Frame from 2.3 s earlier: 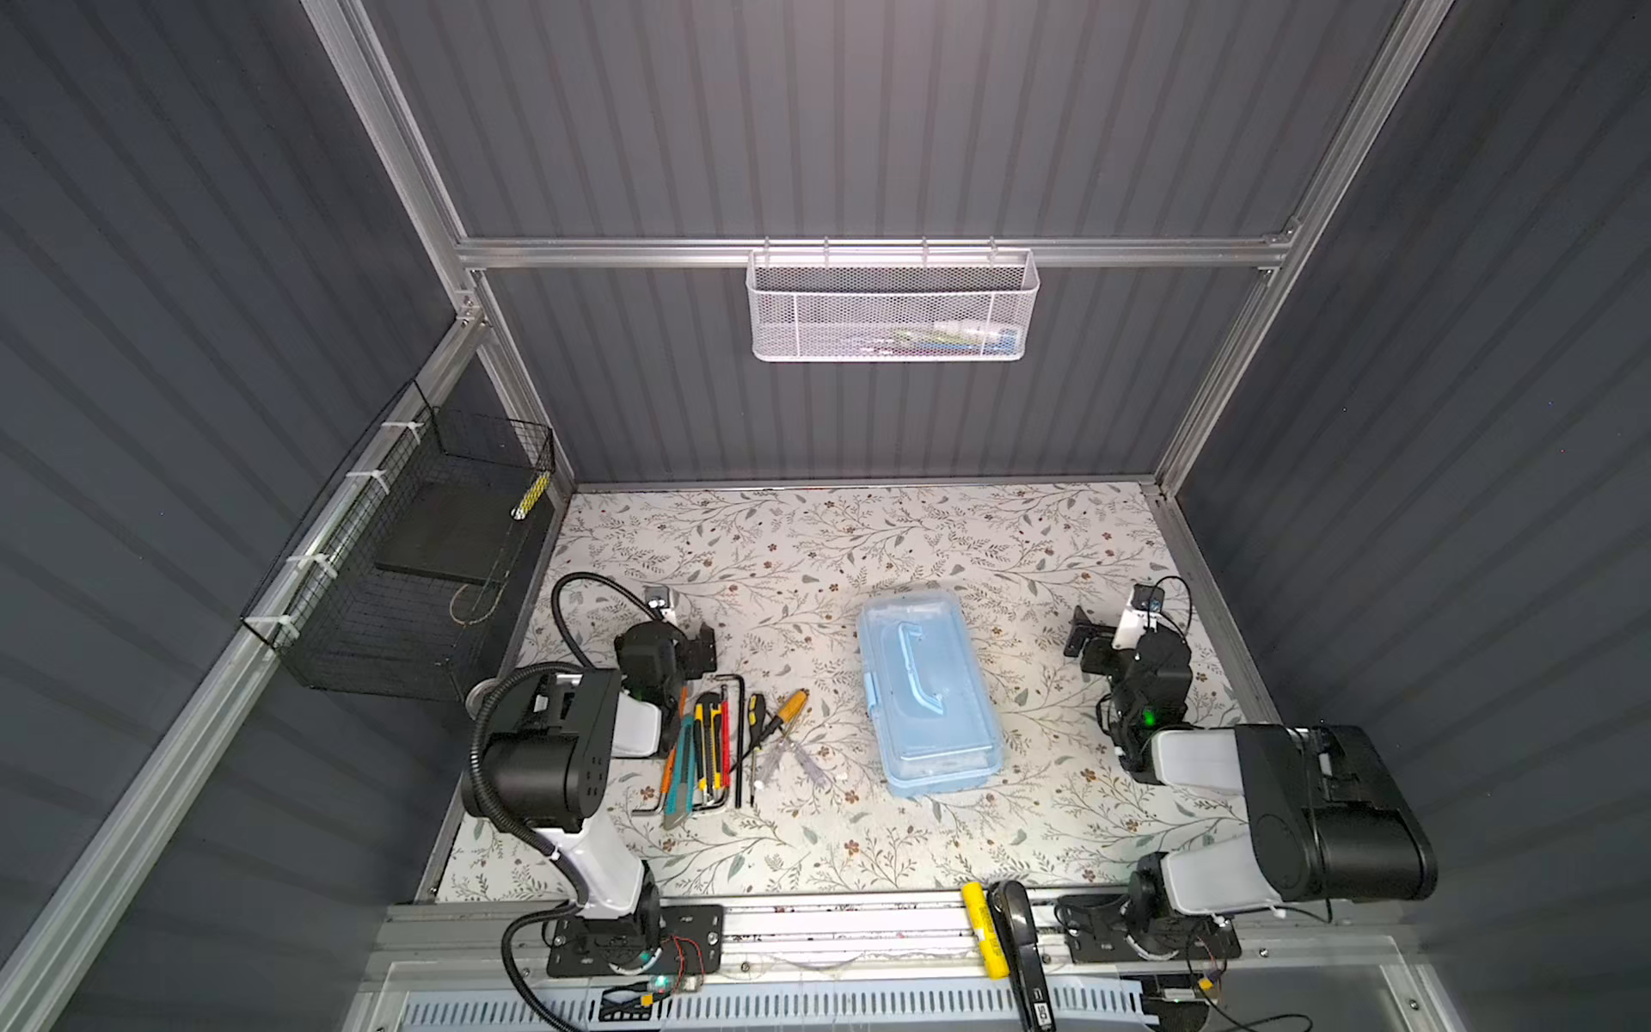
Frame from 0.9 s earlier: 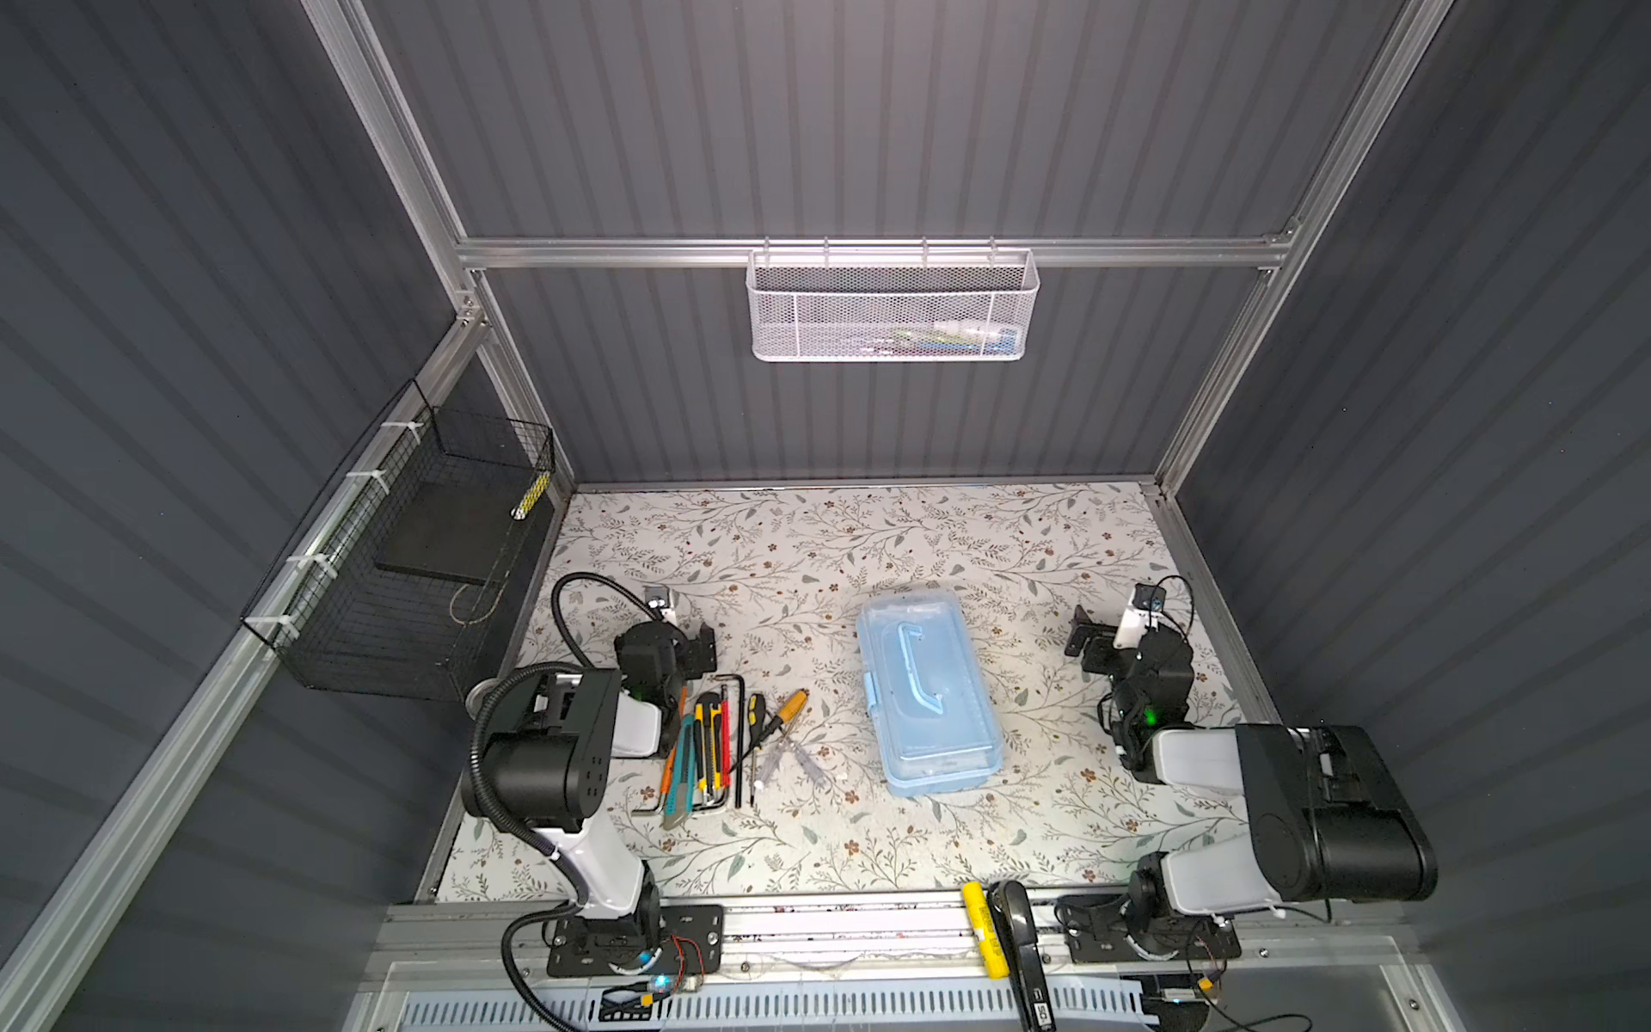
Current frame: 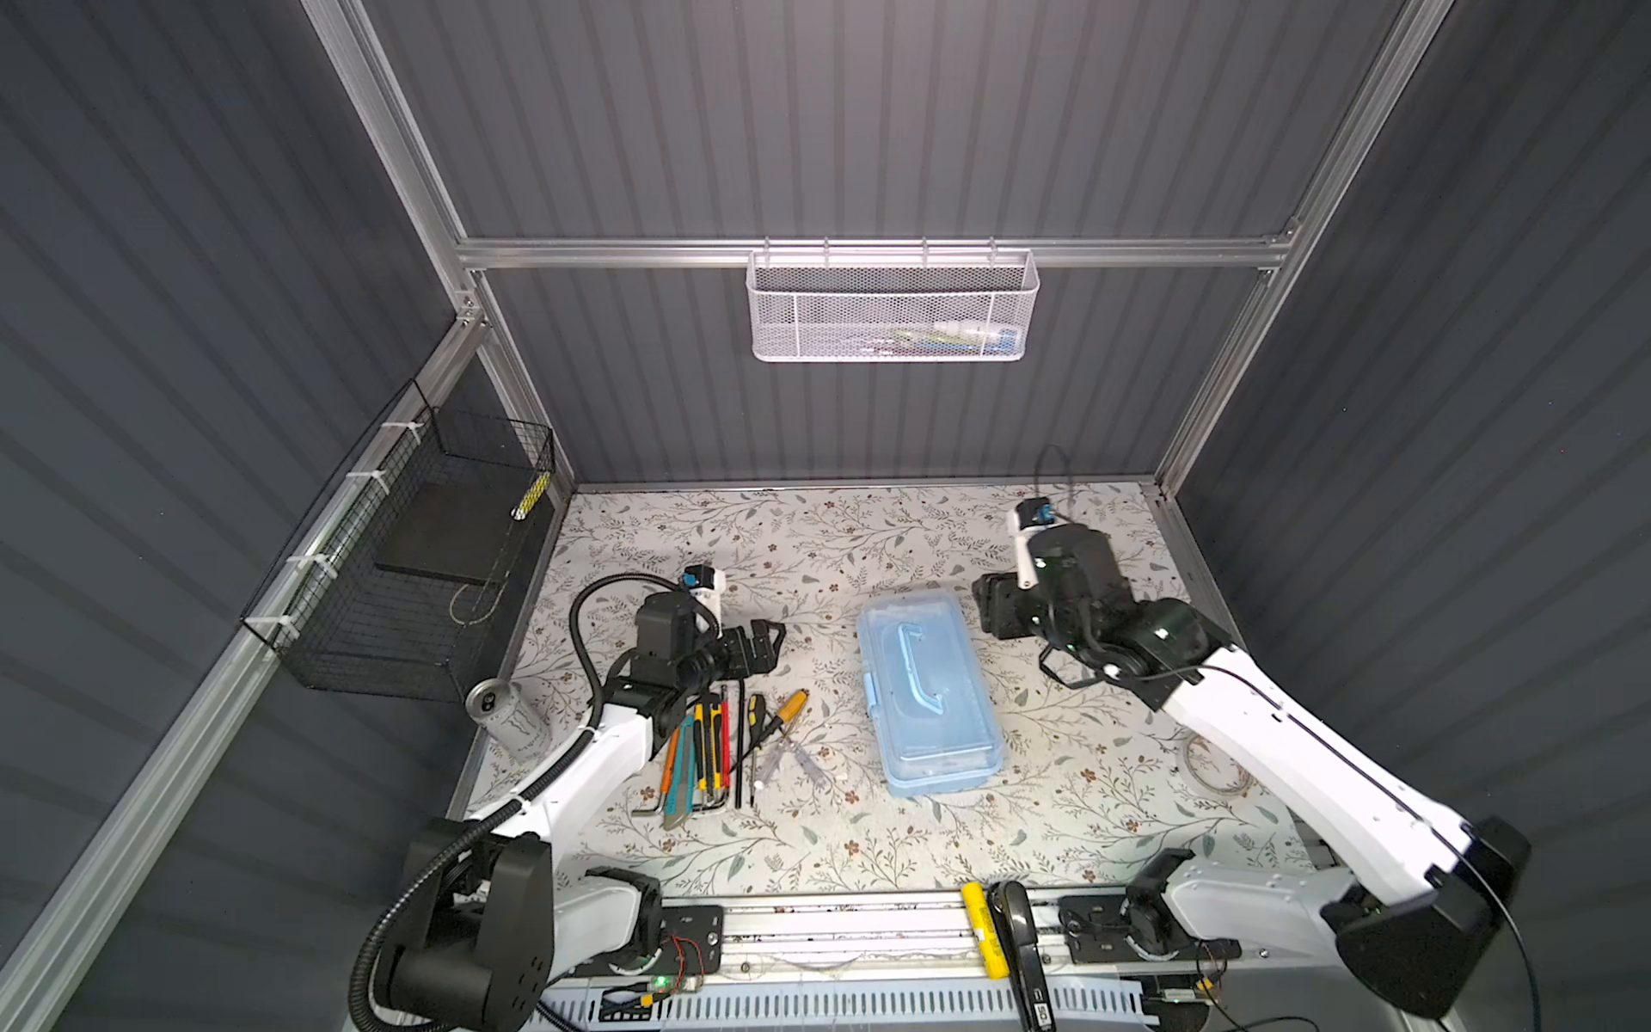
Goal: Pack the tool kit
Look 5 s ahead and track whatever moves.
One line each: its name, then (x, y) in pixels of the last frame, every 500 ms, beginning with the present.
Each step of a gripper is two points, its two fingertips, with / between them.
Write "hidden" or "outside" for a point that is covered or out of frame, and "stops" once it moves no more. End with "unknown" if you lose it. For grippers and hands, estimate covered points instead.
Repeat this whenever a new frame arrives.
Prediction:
robot's left gripper: (727, 633)/(781, 627) (728, 672)/(779, 662) (726, 673)/(778, 662) (726, 673)/(778, 662) (728, 674)/(779, 663) (730, 668)/(781, 660) (746, 640)/(797, 634) (855, 645)/(906, 651) (882, 638)/(936, 637) (902, 655)/(958, 649) (919, 651)/(974, 647)
robot's right gripper: (975, 586)/(1017, 580) (890, 643)/(929, 630) (893, 662)/(924, 650) (910, 663)/(927, 658) (937, 663)/(942, 662) (909, 665)/(914, 664) (938, 651)/(940, 652) (988, 659)/(990, 660) stops

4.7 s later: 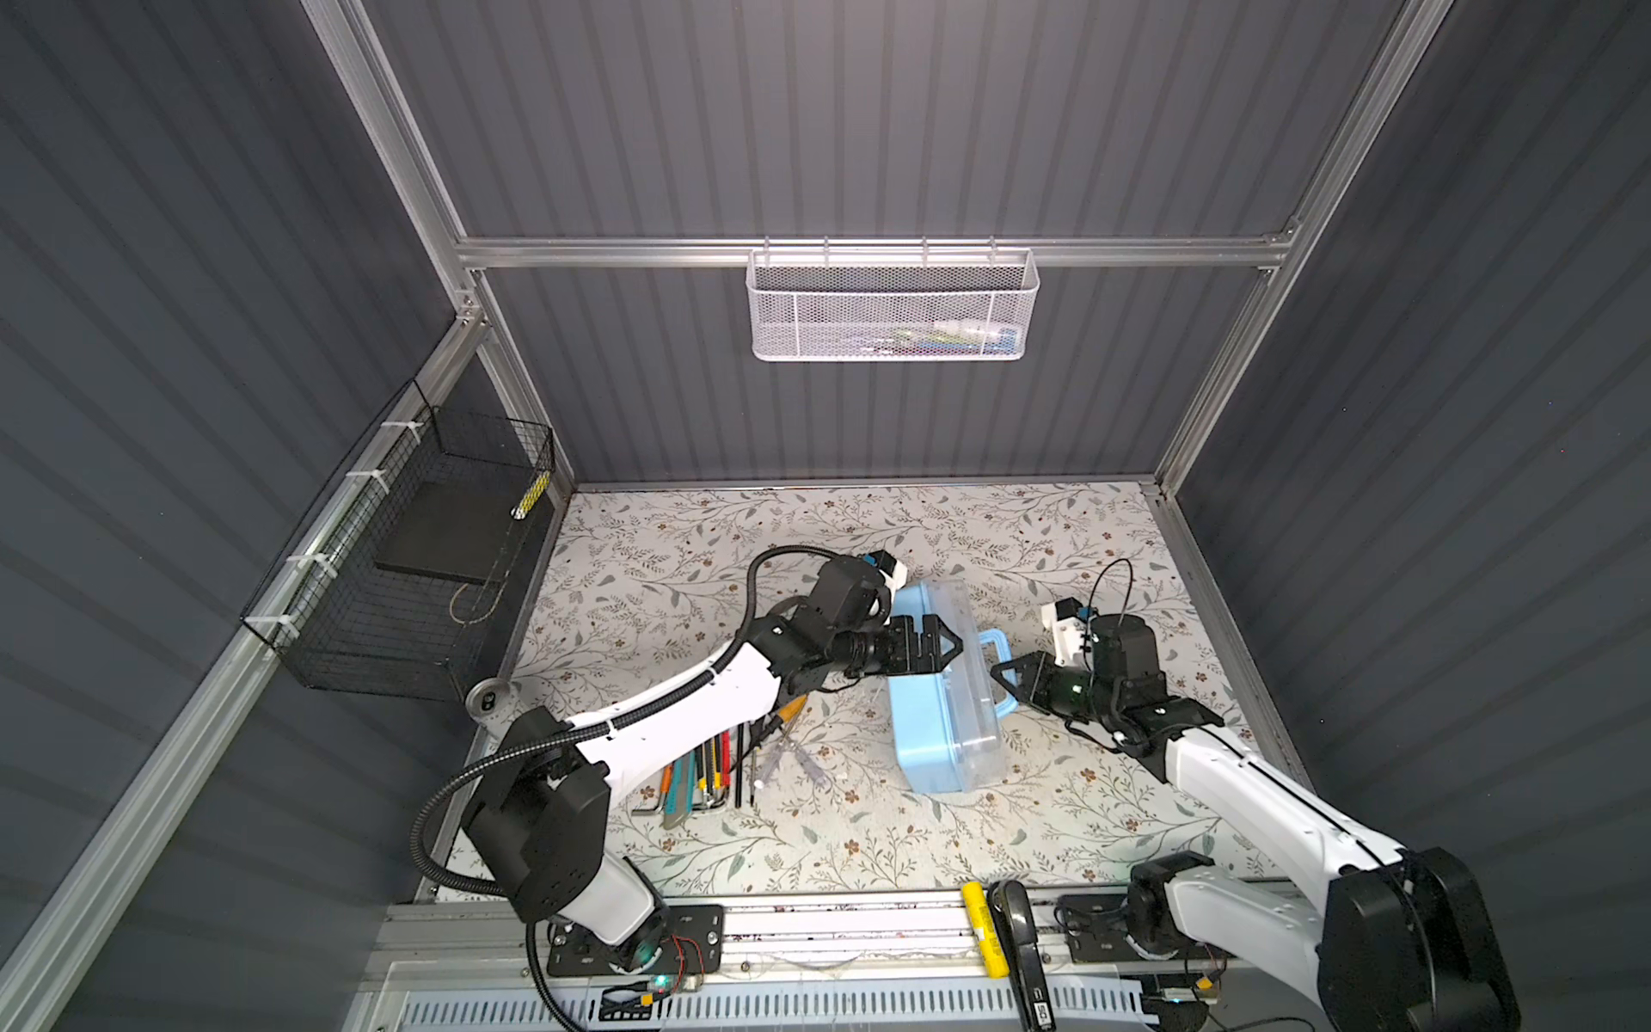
blue toolbox with clear lid: (949, 686) (960, 684) (957, 684) (958, 686) (954, 686) (957, 684) (953, 686) (957, 681) (978, 679) (991, 679) (996, 684)
robot's left gripper: (906, 654)/(962, 648) (938, 650)/(991, 649) (935, 658)/(991, 669) (858, 659)/(921, 674) (822, 681)/(886, 690) (814, 683)/(874, 688) (838, 700)/(895, 704) (834, 697)/(890, 699) (835, 695)/(889, 696) (846, 698)/(895, 699) (857, 694)/(902, 696)
robot's right gripper: (994, 670)/(997, 672) (995, 665)/(999, 666) (994, 666)/(998, 667) (984, 654)/(988, 654) (966, 651)/(970, 651) (994, 641)/(996, 642) (989, 644)/(991, 646) (1018, 638)/(1020, 640) (1058, 646)/(1064, 650) (1084, 654)/(1094, 664) (1113, 655)/(1124, 666)

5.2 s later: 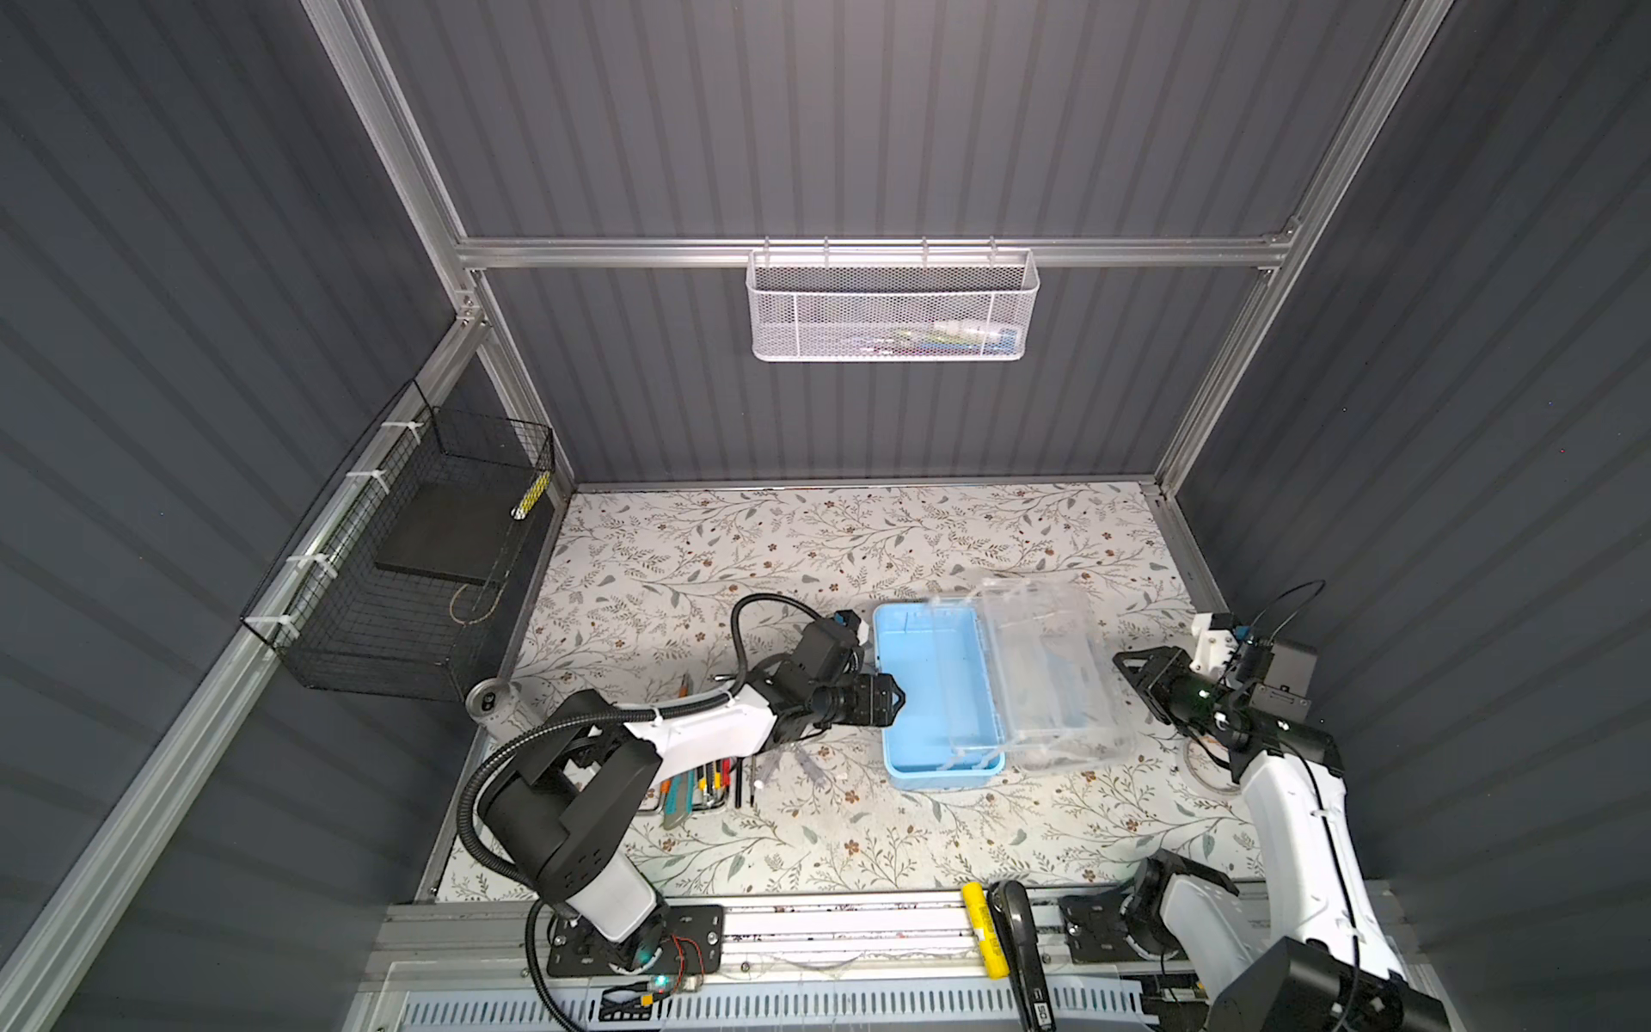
small clear-handled screwdriver: (771, 753) (771, 753) (771, 753) (771, 753) (771, 753) (771, 753) (774, 756) (781, 744) (830, 713) (893, 678) (978, 685)
robot's left gripper: (859, 695)/(903, 697) (843, 668)/(898, 673) (711, 627)/(785, 628) (625, 661)/(707, 662) (633, 663)/(713, 668) (627, 664)/(709, 667) (627, 663)/(708, 667) (633, 663)/(712, 668) (632, 664)/(711, 669) (643, 658)/(720, 666) (646, 656)/(722, 665)
robot's right gripper: (1118, 656)/(1128, 668) (1106, 636)/(1118, 643) (900, 679)/(918, 667) (805, 754)/(821, 736) (784, 765)/(800, 748) (791, 765)/(807, 748) (801, 764)/(808, 757) (822, 756)/(829, 750) (837, 763)/(844, 756) (896, 677)/(904, 674) (996, 653)/(1005, 652)

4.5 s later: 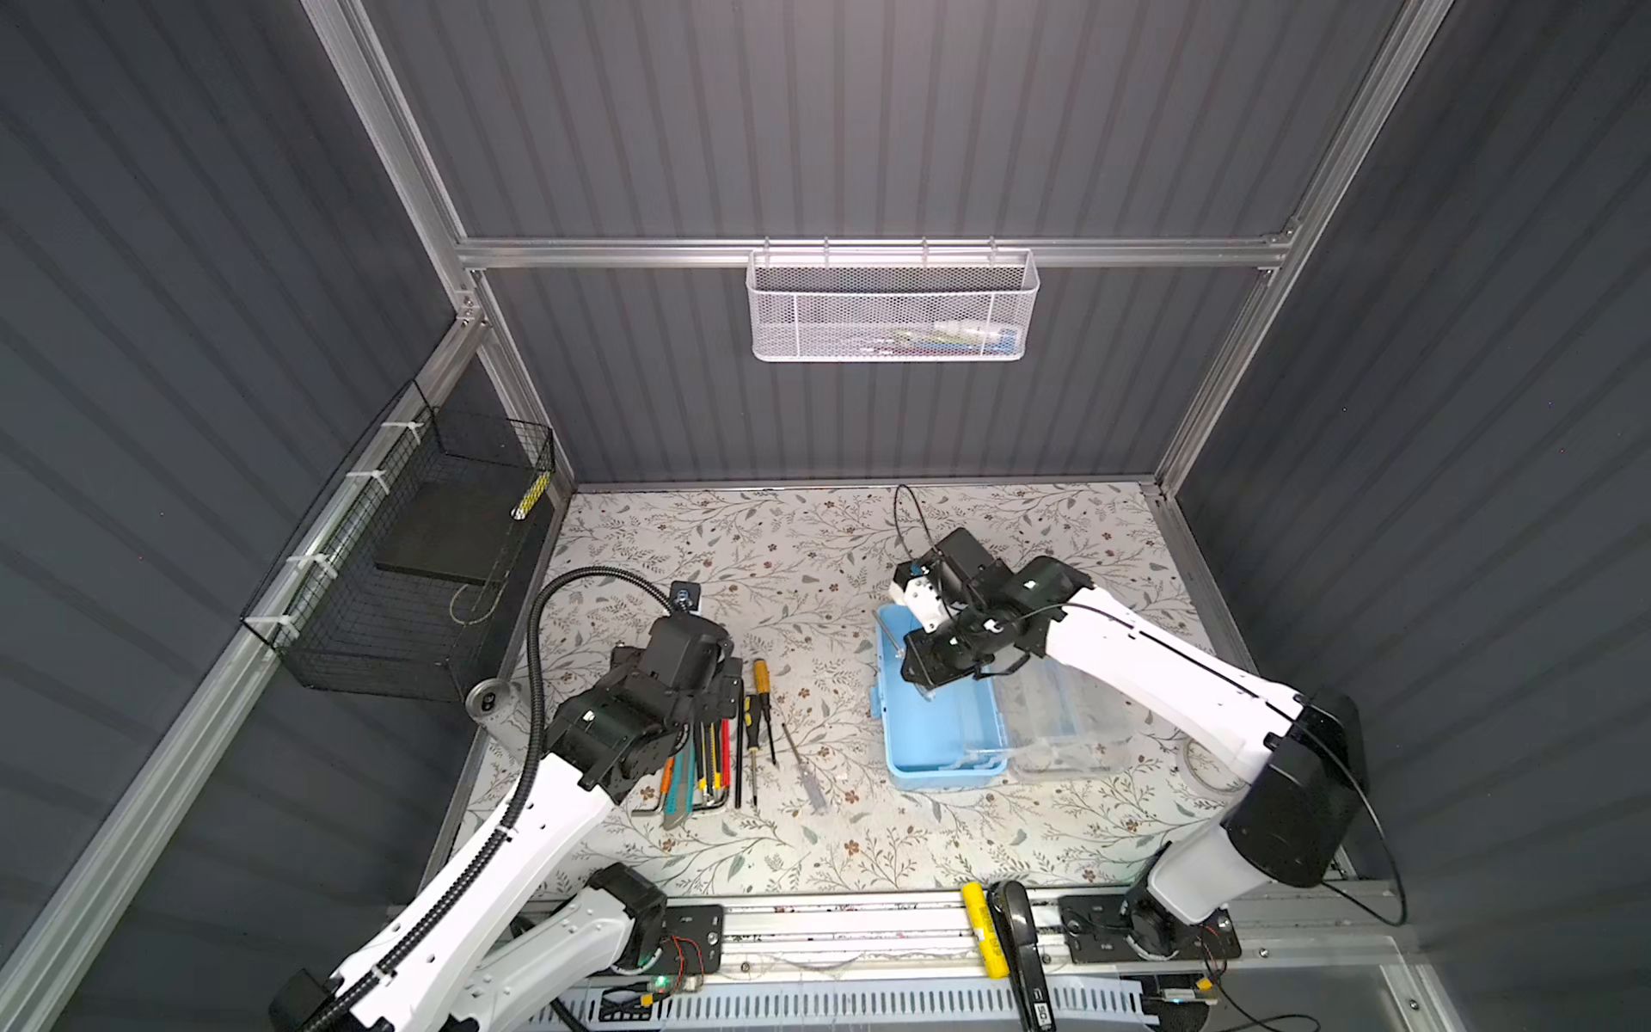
small clear-handled screwdriver: (898, 676) (983, 686) (1037, 691) (1045, 689) stops
clear-handled screwdriver: (808, 769) (808, 769) (808, 769) (808, 769) (808, 769) (808, 769) (808, 768) (809, 765) (810, 761) (943, 697) (1024, 675)
robot's right gripper: (902, 674)/(911, 671) (1000, 655)/(1010, 654) (1036, 689)/(1046, 689) (1030, 682)/(1053, 681) (913, 691)/(933, 679) (815, 764)/(831, 751) (799, 781)/(815, 768) (808, 781)/(819, 772) (812, 763)/(819, 757) (912, 663)/(921, 660) (1024, 653)/(1033, 652)

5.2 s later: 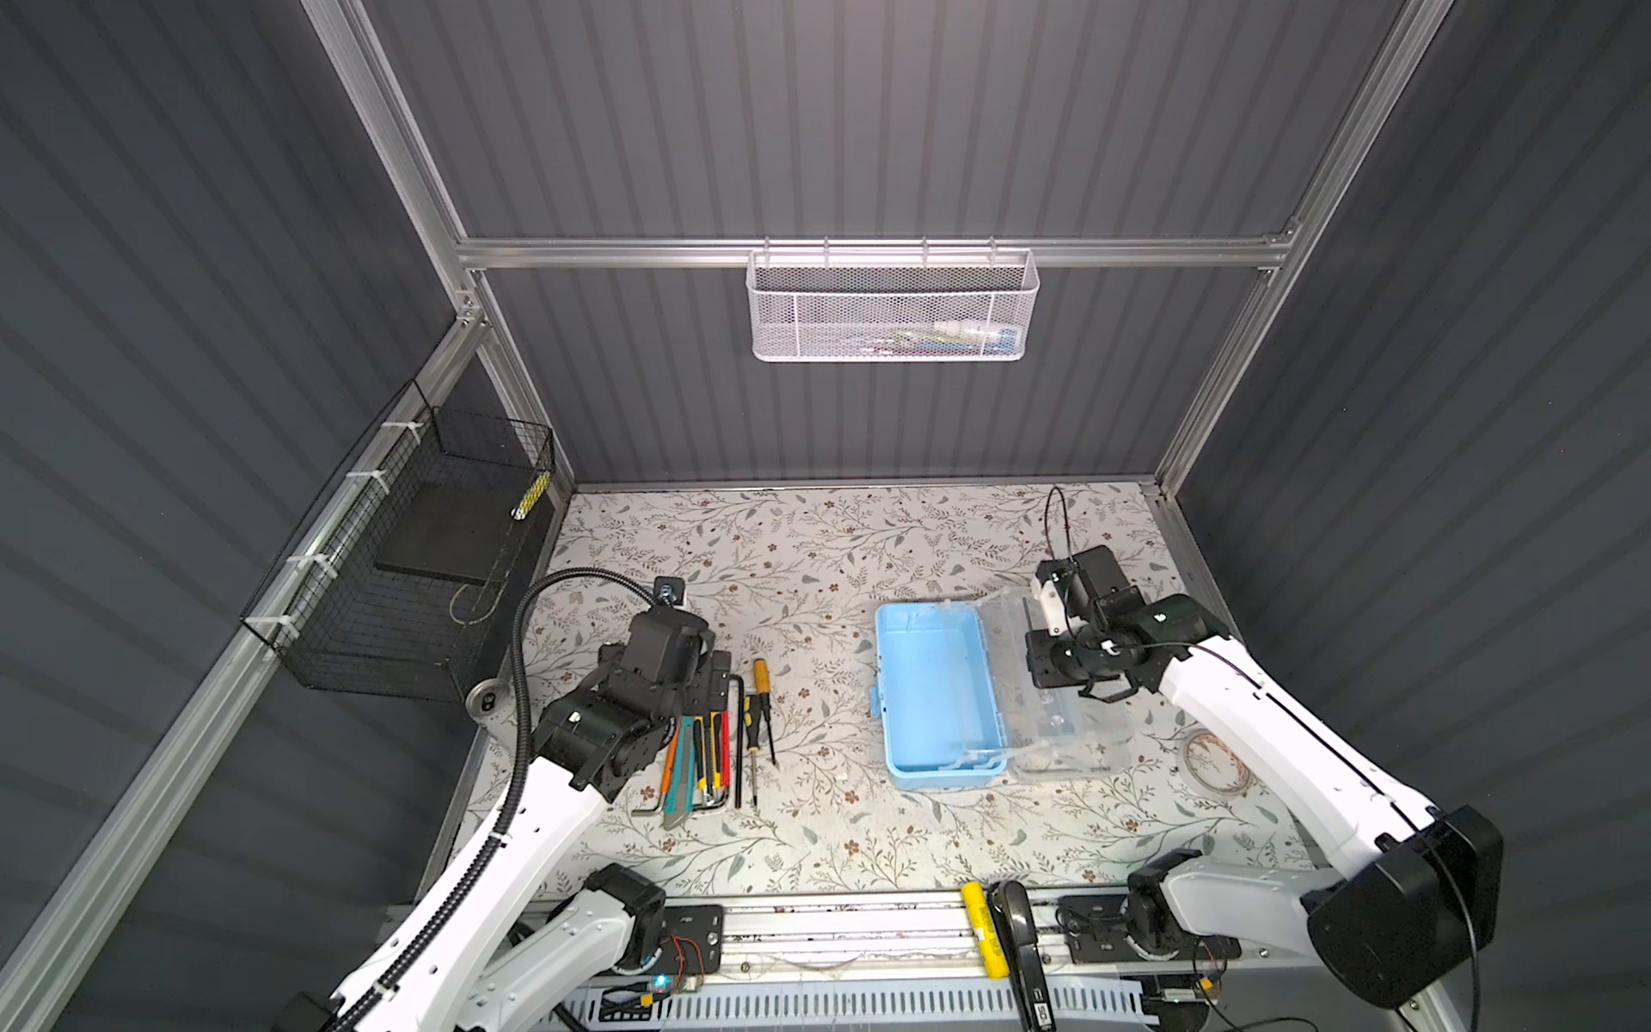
orange-handled screwdriver: (766, 704) (766, 704) (766, 704) (766, 704) (766, 704) (769, 704) (774, 702) (779, 700) (816, 676) (967, 635) (1073, 655)
robot's right gripper: (1030, 662)/(1039, 661) (1022, 665)/(1039, 663) (978, 652)/(998, 648) (820, 683)/(840, 673) (756, 691)/(777, 681) (755, 691)/(775, 681) (757, 691)/(778, 680) (758, 680)/(769, 674) (791, 658)/(801, 653) (954, 604)/(966, 601) (1068, 629)/(1081, 628)

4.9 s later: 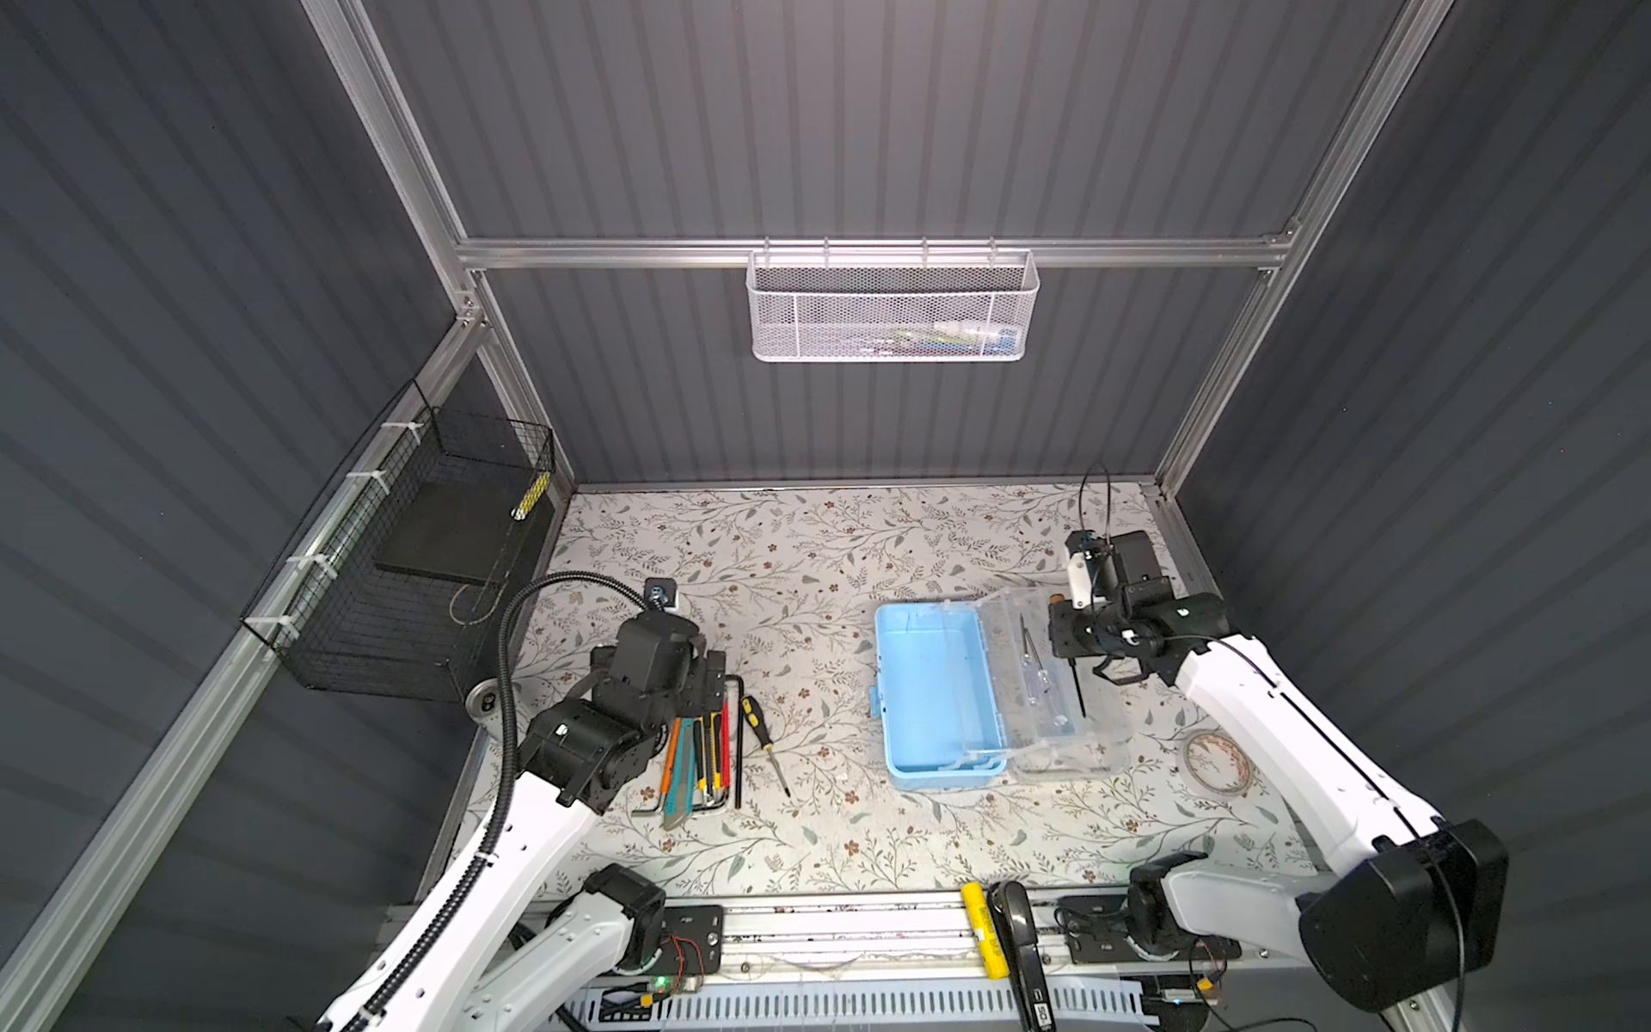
black and yellow screwdriver: (764, 738) (764, 738) (764, 738) (764, 738) (764, 738) (764, 738) (766, 737) (794, 727) (892, 684) (1001, 662) (1089, 660)
robot's right gripper: (1053, 623)/(1066, 622) (1077, 624)/(1090, 623) (1062, 627)/(1086, 627) (1005, 623)/(1035, 617) (836, 691)/(860, 674) (751, 732)/(773, 712) (746, 726)/(767, 709) (758, 719)/(769, 710) (813, 678)/(824, 671) (999, 619)/(1012, 616) (1079, 621)/(1094, 620)

